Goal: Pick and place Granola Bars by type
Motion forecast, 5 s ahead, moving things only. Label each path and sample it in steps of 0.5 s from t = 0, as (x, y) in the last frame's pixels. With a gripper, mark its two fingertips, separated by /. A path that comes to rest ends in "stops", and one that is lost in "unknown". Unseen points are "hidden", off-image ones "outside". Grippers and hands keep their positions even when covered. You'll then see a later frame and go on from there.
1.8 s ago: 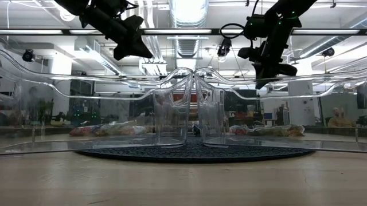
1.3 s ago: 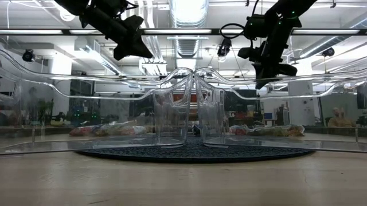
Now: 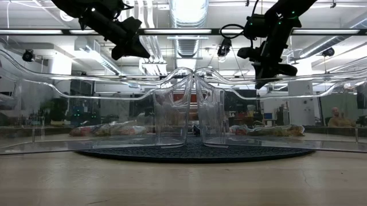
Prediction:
robot's left gripper: (149, 56)/(149, 56) (149, 56)/(149, 56) (149, 56)/(149, 56) (149, 56)/(149, 56) (149, 56)/(149, 56) (148, 58)/(148, 58) (148, 58)/(148, 58) (148, 58)/(148, 58) (148, 58)/(148, 58) (142, 66)/(144, 62) (133, 73)/(137, 65)
robot's right gripper: (257, 89)/(257, 89) (257, 89)/(257, 89) (266, 92)/(266, 92) (286, 94)/(286, 94) (287, 105)/(292, 105) (289, 109)/(303, 108) (286, 108)/(300, 107) (282, 103)/(292, 103) (259, 95)/(259, 95) (256, 94)/(256, 94) (248, 85)/(248, 85)

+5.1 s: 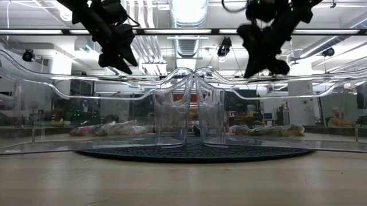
tan wrapped granola bar: (112, 129) (112, 129) (112, 129) (112, 129) (112, 129) (112, 129) (112, 129) (112, 121) (141, 77) (178, 28) (194, 3)
robot's left gripper: (131, 72)/(135, 65) (124, 90)/(128, 86) (119, 108)/(124, 107) (117, 119)/(122, 119) (115, 129)/(120, 130) (114, 131)/(117, 132) (114, 131)/(115, 131) (107, 122)/(108, 122) (146, 74)/(147, 73) (185, 28)/(186, 24) outside
robot's right gripper: (244, 76)/(244, 76) (233, 46)/(233, 46) (236, 52)/(236, 52) (237, 52)/(237, 52) (237, 51)/(237, 51) (236, 50)/(236, 50) (236, 50)/(236, 50) (236, 50)/(236, 50) (238, 47)/(238, 47) (264, 38)/(264, 39) (276, 34)/(276, 34)

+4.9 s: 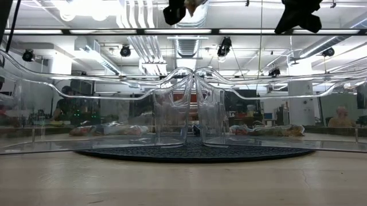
tan wrapped granola bar: (194, 3) hidden hidden hidden (235, 58) (255, 114) (261, 133) stops
robot's left gripper: outside outside (234, 22)/(237, 16) (239, 60)/(243, 55) (238, 61)/(242, 55) (233, 63)/(242, 49) (234, 56)/(242, 42) (233, 22)/(233, 22) (204, 6)/(204, 6) (186, 9)/(186, 9) (159, 23)/(159, 23)
robot's right gripper: (276, 34)/(276, 34) (274, 37)/(274, 37) (274, 40)/(274, 40) (274, 40)/(274, 40) (274, 41)/(274, 41) (274, 41)/(274, 41) (274, 41)/(274, 41) (274, 41)/(274, 41) (274, 40)/(274, 40) (273, 39)/(273, 39) (263, 36)/(263, 36)

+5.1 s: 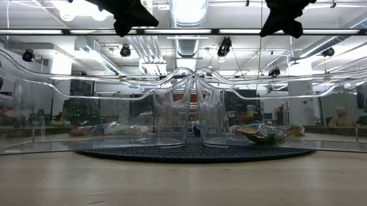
robot's left gripper: (157, 24)/(157, 24) (154, 30)/(154, 30) (152, 32)/(152, 32) (152, 33)/(152, 33) (152, 33)/(152, 33) (151, 36)/(151, 36) stops
robot's right gripper: (260, 37)/(260, 37) (254, 57)/(254, 57) (269, 73)/(269, 73) (274, 88)/(274, 88) (280, 107)/(280, 107) (284, 115)/(283, 116) (287, 121)/(283, 123) (284, 127)/(279, 128) (284, 137)/(280, 138) (282, 135)/(281, 136) (280, 130)/(279, 130)

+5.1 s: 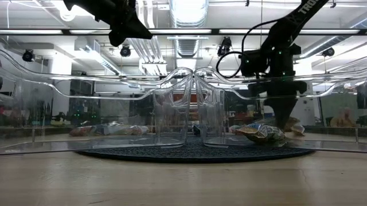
green and yellow granola bar: (274, 124) (256, 78) (254, 35) (265, 25) (275, 32) (284, 41) (294, 48) (304, 59) (315, 74) (324, 96) (322, 134)
robot's right gripper: (281, 127)/(280, 127) (261, 82)/(260, 82) (260, 42)/(260, 44) (272, 30)/(272, 33) (280, 35)/(282, 38) (297, 57)/(300, 58) (286, 59)/(289, 61) (323, 57)/(326, 60) (338, 70)/(340, 73) (364, 82)/(366, 88) (312, 48)/(318, 60)

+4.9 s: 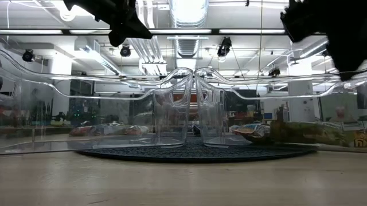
robot's left gripper: (151, 36)/(151, 36) (151, 36)/(151, 36) (151, 36)/(151, 36) (151, 36)/(151, 36) (152, 29)/(152, 29) (147, 37)/(147, 37) (148, 43)/(148, 43) (149, 44)/(149, 44) stops
robot's right gripper: (337, 67)/(343, 78) (287, 31)/(291, 38) (272, 44)/(277, 50) (266, 49)/(268, 52) (256, 49)/(256, 49) stops

